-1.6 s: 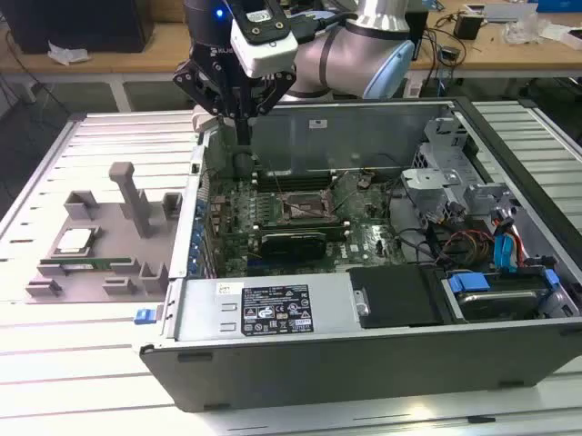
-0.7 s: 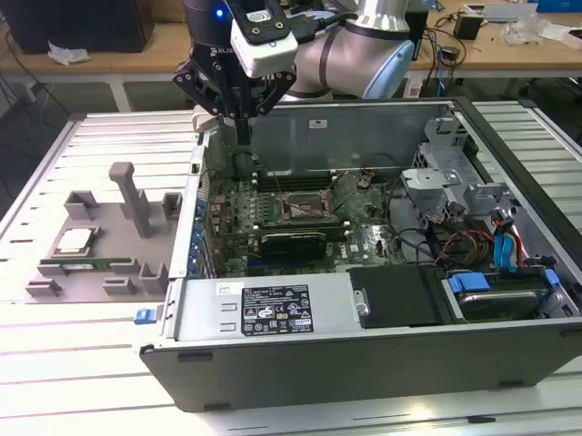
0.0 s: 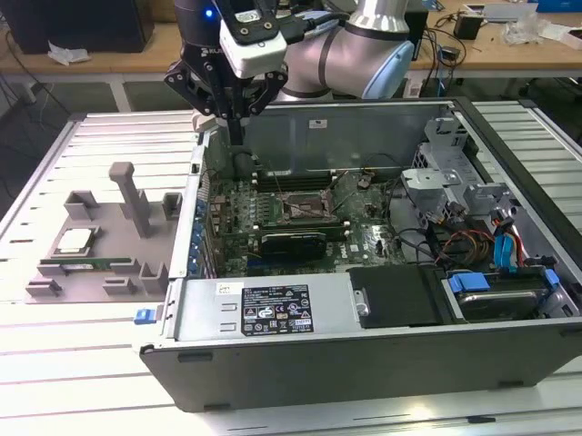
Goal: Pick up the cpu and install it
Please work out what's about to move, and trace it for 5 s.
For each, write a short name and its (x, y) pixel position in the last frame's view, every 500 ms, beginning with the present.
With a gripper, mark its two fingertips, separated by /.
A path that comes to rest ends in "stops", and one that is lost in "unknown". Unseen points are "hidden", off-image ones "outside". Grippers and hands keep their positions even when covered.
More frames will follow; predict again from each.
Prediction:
gripper: (241, 150)/(240, 150) (233, 150)/(232, 150) (225, 150)/(224, 150) (211, 151)/(210, 151) (201, 151)/(201, 151) (185, 152)/(184, 152) (172, 153)/(172, 153) (161, 153)/(161, 153) (149, 154)/(149, 154) (136, 154)/(136, 154) (125, 155)/(124, 155)

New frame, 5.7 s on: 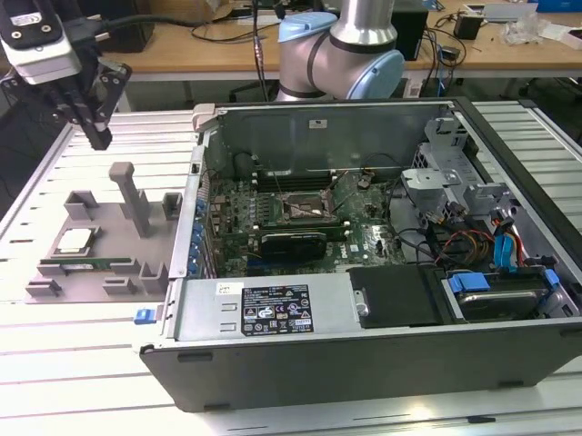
gripper: (105, 156)/(105, 156) (90, 156)/(89, 156) (71, 157)/(71, 157) (58, 158)/(58, 158) (43, 158)/(43, 158) (30, 159)/(29, 159) (23, 161)/(22, 161) (28, 168)/(27, 168) (33, 175)/(32, 175) (38, 182)/(37, 182) (42, 188)/(41, 188)

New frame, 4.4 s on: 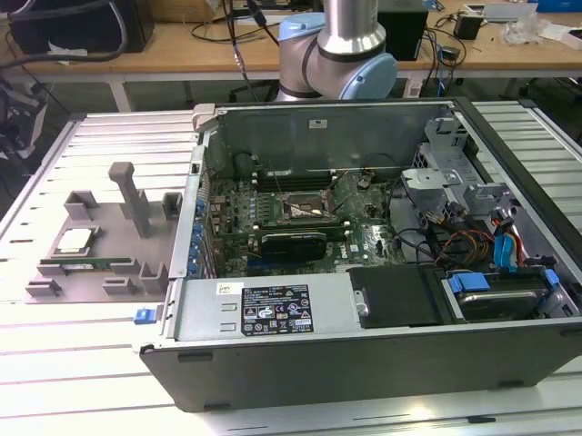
gripper: (36, 180)/(36, 180) (41, 187)/(40, 187) (46, 194)/(45, 194) (52, 202)/(51, 202) (56, 208)/(55, 208) (58, 208)/(57, 208) (58, 208)/(58, 208) (59, 209)/(58, 209) (62, 214)/(62, 214) (65, 220)/(65, 220) (69, 225)/(69, 225)

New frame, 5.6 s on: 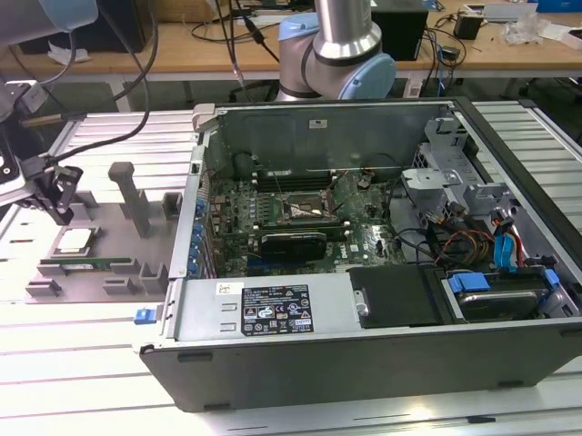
gripper: (70, 227)/(70, 227) (71, 230)/(70, 230) (70, 234)/(70, 234) (72, 239)/(72, 239) (73, 241)/(73, 241) (75, 241)/(71, 241) (83, 241)/(63, 241) (89, 239)/(54, 240) (90, 240)/(55, 241) (91, 242)/(56, 243) (92, 244)/(58, 245)

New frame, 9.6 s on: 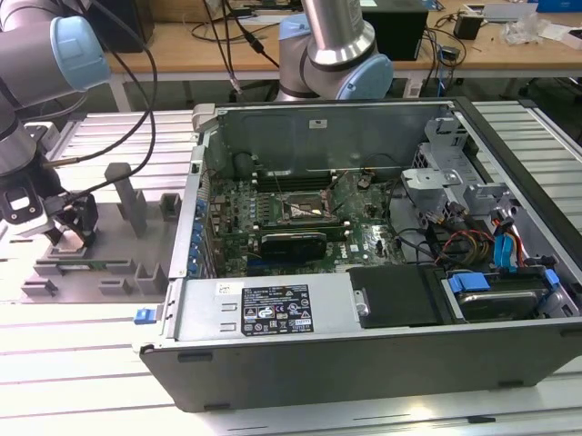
silver square CPU: (71, 241) (71, 241) (71, 240) (69, 238) (66, 234) (62, 229) (57, 223) (53, 217) (49, 210) (45, 204) (41, 198)
gripper: (92, 246)/(65, 247) (92, 245)/(65, 247) (92, 245)/(64, 248) (90, 243)/(62, 246) (88, 239)/(60, 242) (84, 234)/(55, 237) (82, 230)/(53, 233) (77, 224)/(47, 227) (74, 218)/(43, 221) (70, 212)/(39, 215) (65, 205)/(33, 208)

